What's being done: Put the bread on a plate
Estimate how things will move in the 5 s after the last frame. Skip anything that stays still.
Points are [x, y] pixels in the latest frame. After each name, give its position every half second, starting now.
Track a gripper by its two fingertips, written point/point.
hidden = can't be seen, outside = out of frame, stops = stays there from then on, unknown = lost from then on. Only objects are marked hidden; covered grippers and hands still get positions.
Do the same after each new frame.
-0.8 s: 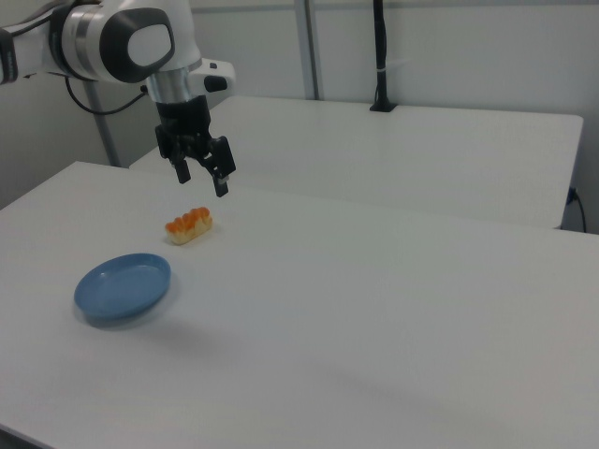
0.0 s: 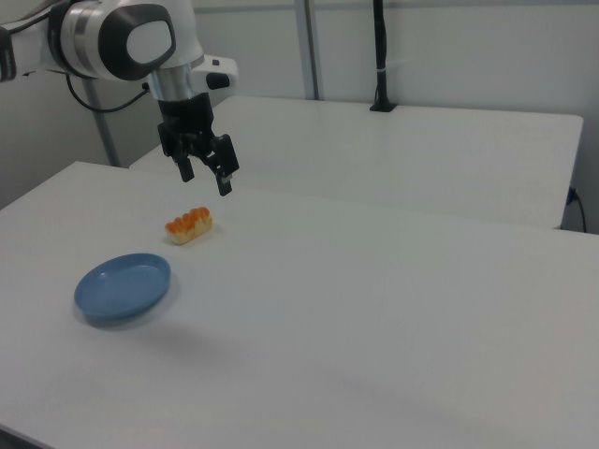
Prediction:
orange-topped bread: [189, 225] [189, 225] [189, 225] [189, 225] [189, 225] [189, 225] [189, 225] [189, 221] [189, 198] [167, 222] [138, 258]
gripper: [227, 193]/[192, 181] [227, 194]/[192, 182] [228, 191]/[193, 179] [219, 179]/[184, 166] [217, 170]/[185, 154] [214, 193]/[189, 175] [196, 220]/[173, 203] [192, 232]/[173, 219] [189, 206]/[185, 203] [152, 218]/[148, 216] [121, 272]/[113, 270]

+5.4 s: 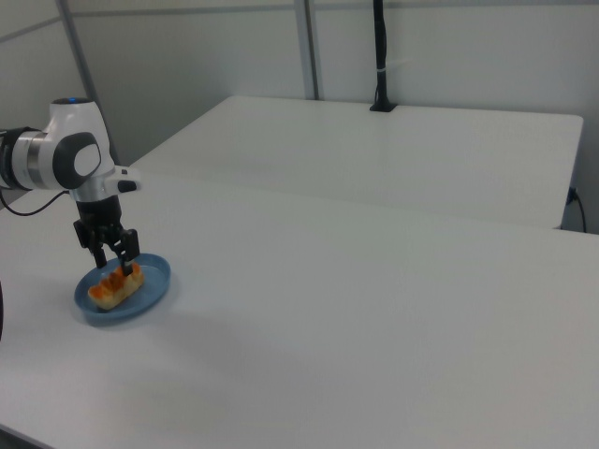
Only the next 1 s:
gripper: [128, 274]/[105, 267] [169, 221]/[138, 213] [223, 201]/[190, 193]

